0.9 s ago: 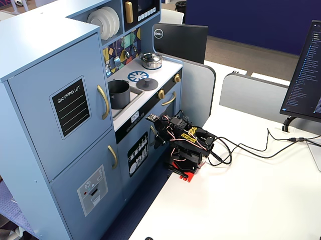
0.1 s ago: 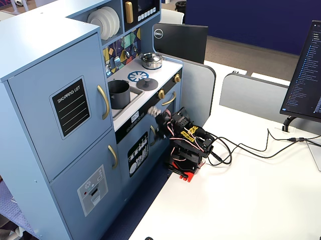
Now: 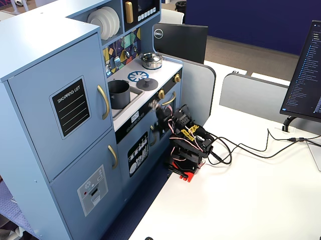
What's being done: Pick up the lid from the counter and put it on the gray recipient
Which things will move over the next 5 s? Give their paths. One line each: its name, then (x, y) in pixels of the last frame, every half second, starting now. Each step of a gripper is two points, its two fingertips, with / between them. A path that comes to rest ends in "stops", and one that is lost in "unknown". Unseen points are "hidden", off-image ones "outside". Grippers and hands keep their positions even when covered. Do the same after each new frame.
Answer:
gray round lid: (147, 84) (147, 84) (147, 84) (147, 85) (147, 84) (146, 83) (139, 77) (132, 71) (124, 71) (118, 79) (118, 84)
black robot gripper: (153, 133)/(154, 131) (154, 102)/(157, 99) (150, 80)/(158, 78) (145, 83)/(153, 81) (140, 83)/(147, 80) (138, 81)/(143, 79) (132, 76)/(137, 73) (127, 70)/(131, 67) (119, 70)/(123, 67) (112, 77)/(115, 74) (111, 82)/(115, 79)

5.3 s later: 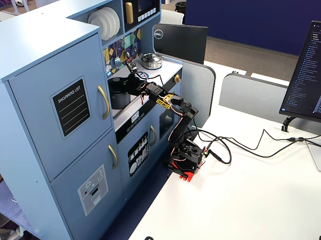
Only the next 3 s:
black robot gripper: (111, 83)/(114, 79) (120, 92)/(123, 89) (130, 101)/(131, 98) (139, 109)/(140, 107) (144, 122)/(145, 120) (149, 134)/(150, 133) (154, 147)/(155, 145)

